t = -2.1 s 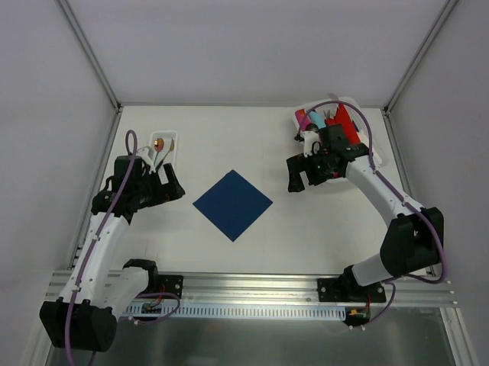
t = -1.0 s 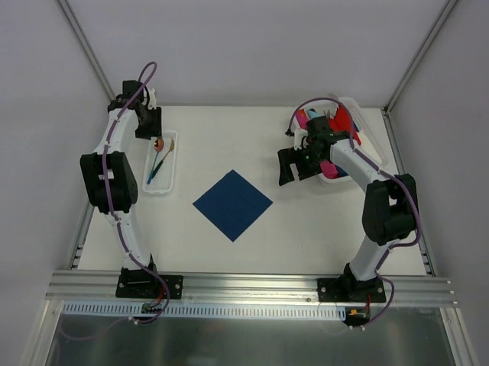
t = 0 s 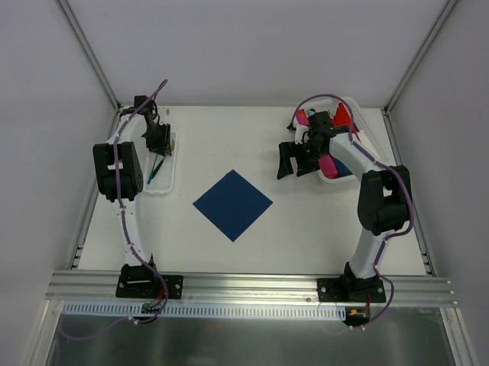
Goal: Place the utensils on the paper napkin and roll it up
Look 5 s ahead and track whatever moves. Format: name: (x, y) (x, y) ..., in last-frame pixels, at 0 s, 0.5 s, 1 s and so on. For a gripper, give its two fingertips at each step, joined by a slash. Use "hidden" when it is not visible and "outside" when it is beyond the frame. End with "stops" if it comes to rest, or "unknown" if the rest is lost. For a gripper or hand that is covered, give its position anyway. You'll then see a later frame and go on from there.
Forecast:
gold fork with dark handle: (164, 158) (166, 159) (166, 130) (235, 149) (244, 155) (245, 143) (247, 124) (245, 120) stops
robot's left gripper: (166, 154)/(172, 154) (169, 155)/(169, 155) (167, 122)/(168, 122) (232, 137)/(233, 137) (242, 147)/(242, 146) (239, 144)/(247, 140) (233, 137)/(243, 132) (244, 127)/(249, 125) (242, 118)/(246, 116) (245, 124)/(248, 122) (245, 125)/(247, 124)
robot's right gripper: (279, 178)/(297, 175) (279, 173)/(297, 171) (274, 156)/(293, 157) (244, 150)/(259, 150) (246, 170)/(252, 169) (246, 168)/(246, 168) (247, 145)/(247, 145) stops

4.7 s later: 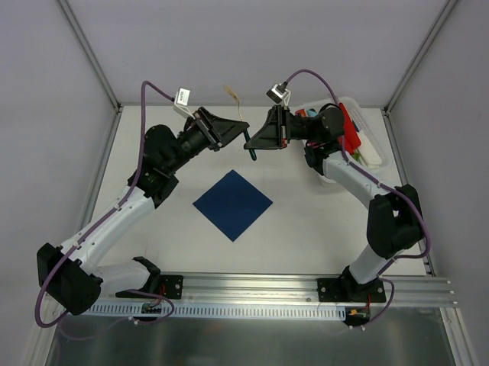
gold fork with dark handle: (242, 122) (242, 122) (235, 144) (229, 180) (231, 189) stops
robot's left gripper: (245, 124)/(247, 123) (246, 125)/(246, 125) (238, 143)/(239, 142) (229, 187)/(231, 186) (232, 190)/(233, 190) (233, 192)/(234, 192) (229, 192)/(231, 192) (230, 193)/(231, 193) (227, 193)/(233, 192) (212, 162)/(224, 160) (150, 147)/(157, 145)
robot's right gripper: (245, 145)/(245, 145) (246, 145)/(245, 145) (279, 132)/(280, 142) (290, 158)/(305, 161) (290, 162)/(305, 165) stops

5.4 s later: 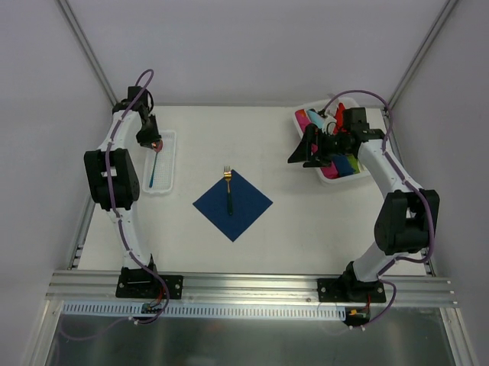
copper spoon with teal handle: (155, 162) (155, 162) (155, 162) (159, 151) (164, 138) (243, 173) (245, 185) (242, 187) (238, 188) stops
robot's left gripper: (153, 147)/(158, 146) (154, 152)/(159, 152) (155, 157)/(160, 156) (159, 156)/(160, 156) (164, 128)/(165, 128) (244, 162)/(245, 162) (247, 178)/(247, 178) (243, 179)/(244, 179) (239, 181)/(239, 181) (236, 182)/(236, 182) (234, 183)/(236, 183)

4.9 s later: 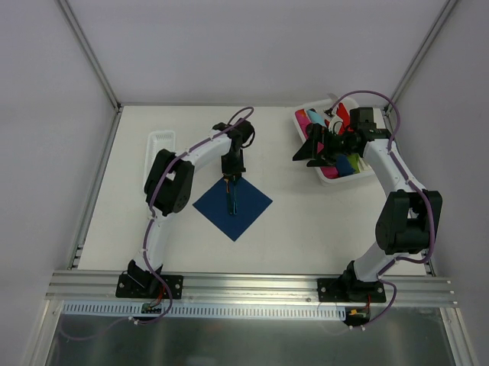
robot's left gripper: (235, 183)/(236, 182) (234, 184)/(237, 184) (234, 159)/(243, 158) (211, 161)/(219, 158) (204, 163)/(212, 158) (203, 163)/(210, 158) (200, 162)/(207, 157) (198, 163)/(206, 158) (197, 171)/(207, 163) (195, 181)/(205, 175) (198, 200)/(201, 197)
robot's right gripper: (294, 159)/(307, 165) (294, 159)/(307, 165) (295, 160)/(307, 165) (266, 210)/(271, 202) (245, 239)/(247, 228) (236, 242)/(237, 231) (233, 243)/(233, 233) (231, 239)/(231, 239) (228, 241)/(228, 241) (230, 217)/(230, 217) (232, 209)/(232, 209)

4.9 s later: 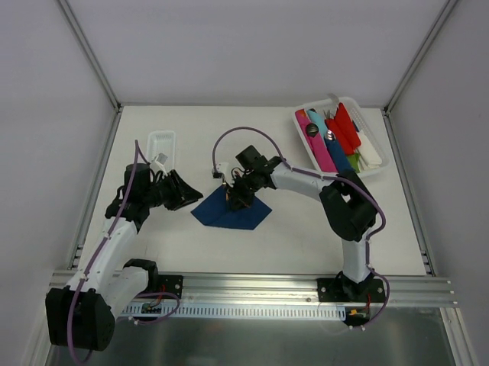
robot's left gripper: (197, 197)/(202, 194) (203, 208)/(204, 207) (212, 217)/(213, 216) (217, 215)/(218, 215) (220, 215)/(221, 214) (222, 217)/(222, 216) stops
robot's right gripper: (232, 210)/(232, 210) (230, 210)/(230, 210) (231, 207)/(231, 207) (230, 207)/(230, 207) (229, 207)/(229, 207) (229, 207)/(229, 207) (230, 207)/(232, 203) (255, 187)/(257, 187) (237, 211)/(237, 211) (238, 222)/(238, 222) (244, 220)/(244, 220)

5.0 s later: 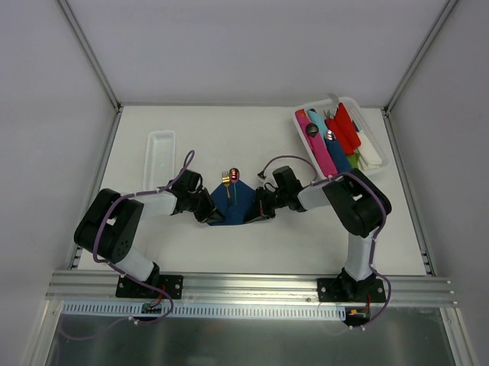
robot's left gripper: (224, 218)/(225, 218) (224, 219)/(224, 218) (224, 218)/(224, 218) (224, 218)/(224, 218) (220, 211)/(223, 210) (224, 215)/(225, 215) (226, 220)/(227, 219) (218, 222)/(219, 221) (208, 219)/(211, 217) (223, 208)/(225, 207) (233, 209)/(234, 209)

